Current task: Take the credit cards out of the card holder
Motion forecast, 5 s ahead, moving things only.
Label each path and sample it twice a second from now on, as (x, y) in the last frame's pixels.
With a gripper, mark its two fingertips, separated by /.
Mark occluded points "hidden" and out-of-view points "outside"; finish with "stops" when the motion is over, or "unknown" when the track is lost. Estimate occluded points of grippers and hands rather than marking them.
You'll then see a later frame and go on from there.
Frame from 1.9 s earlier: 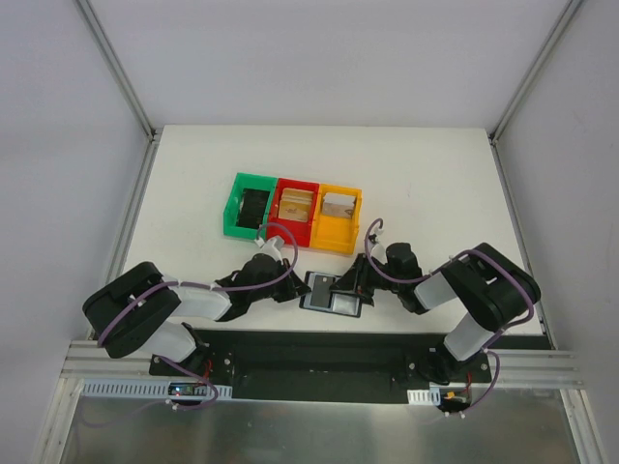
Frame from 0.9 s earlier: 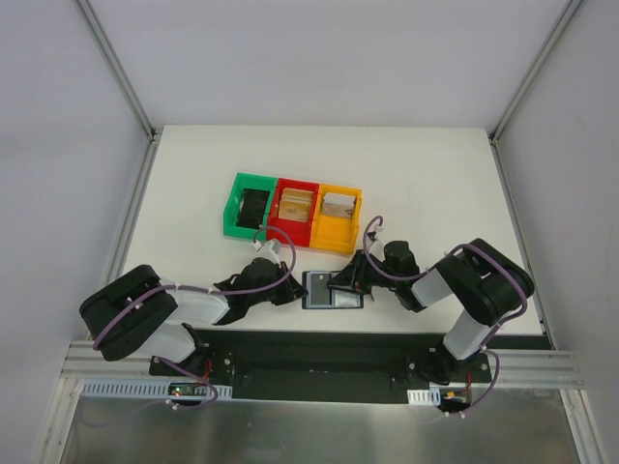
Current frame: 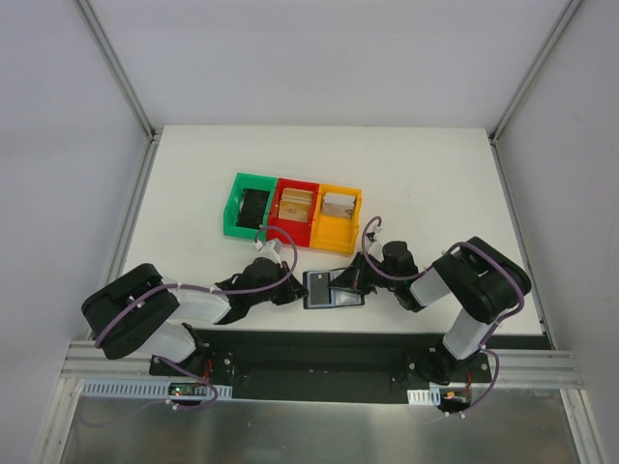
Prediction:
black credit card: (319, 289) (324, 291) (327, 291) (329, 290) (327, 290) (328, 290) (327, 290) (327, 290) (330, 290) (334, 291) (339, 291)
robot's right gripper: (328, 284)/(328, 284) (333, 287)/(333, 287) (336, 287)/(336, 287) (337, 286)/(337, 286) (335, 286)/(338, 288) (333, 285)/(336, 287) (334, 286)/(334, 286) (334, 286)/(334, 286) (339, 287)/(339, 287) (343, 287)/(343, 287) (347, 287)/(347, 287)

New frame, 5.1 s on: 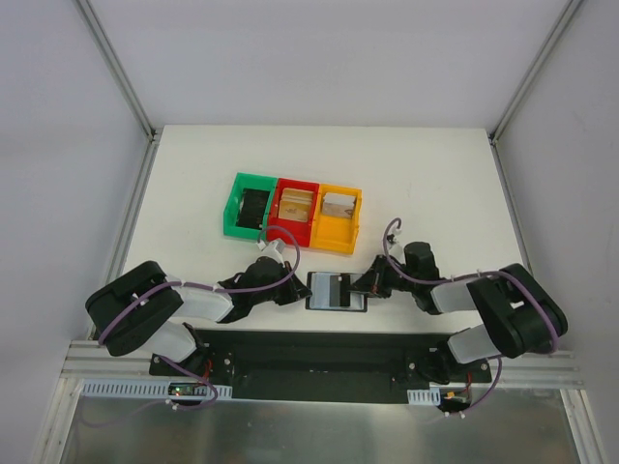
open card holder: (337, 292) (337, 292) (333, 292) (327, 292) (322, 292) (316, 292) stops
black credit card: (339, 291) (343, 292) (346, 290) (349, 288) (352, 286) (354, 284) (353, 283) (350, 283) (347, 283) (345, 283) (342, 283)
robot's left gripper: (310, 291)/(310, 291) (310, 291)/(310, 291) (309, 290)/(315, 289) (308, 290)/(316, 289) (297, 287)/(314, 284) (280, 285)/(308, 283) (302, 270)/(320, 282) (312, 273)/(318, 292) (318, 286)/(319, 299) (319, 293)/(319, 296) (320, 289)/(320, 290)
robot's right gripper: (348, 287)/(348, 287) (352, 289)/(352, 289) (355, 291)/(355, 291) (359, 292)/(359, 292) (361, 285)/(361, 285) (363, 280)/(363, 280) (349, 280)/(349, 280) (338, 288)/(338, 288) (330, 297)/(330, 297) (327, 297)/(327, 297) (329, 295)/(334, 288)

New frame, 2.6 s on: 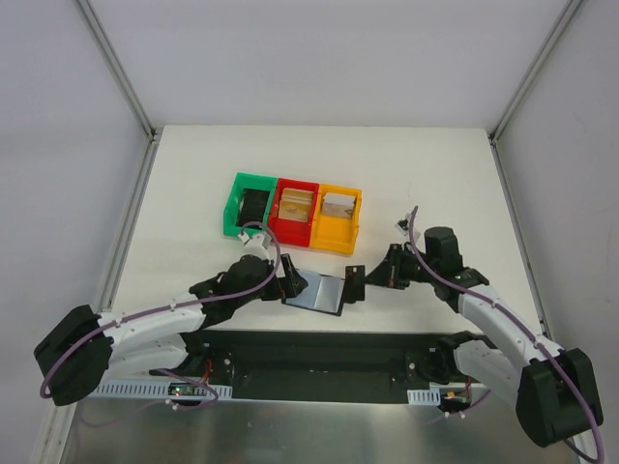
black credit card: (355, 283) (352, 283) (350, 283) (347, 283) (344, 283) (342, 283) (339, 282) (336, 282) (334, 282) (331, 282) (328, 282)
robot's left gripper: (279, 283)/(306, 281) (306, 270)/(322, 284) (314, 277)/(318, 295) (318, 288)/(319, 298) (320, 294)/(320, 296) (317, 283)/(317, 283) (297, 260)/(297, 260) (296, 252)/(296, 253) stops
robot's right gripper: (363, 280)/(363, 280) (345, 281)/(345, 281) (337, 292)/(337, 292) (329, 297)/(329, 297) (328, 297)/(328, 297) (333, 289)/(338, 282) (331, 271)/(340, 265) (316, 264)/(322, 259) (314, 257)/(314, 256) (310, 259)/(311, 258) (308, 257)/(308, 256)

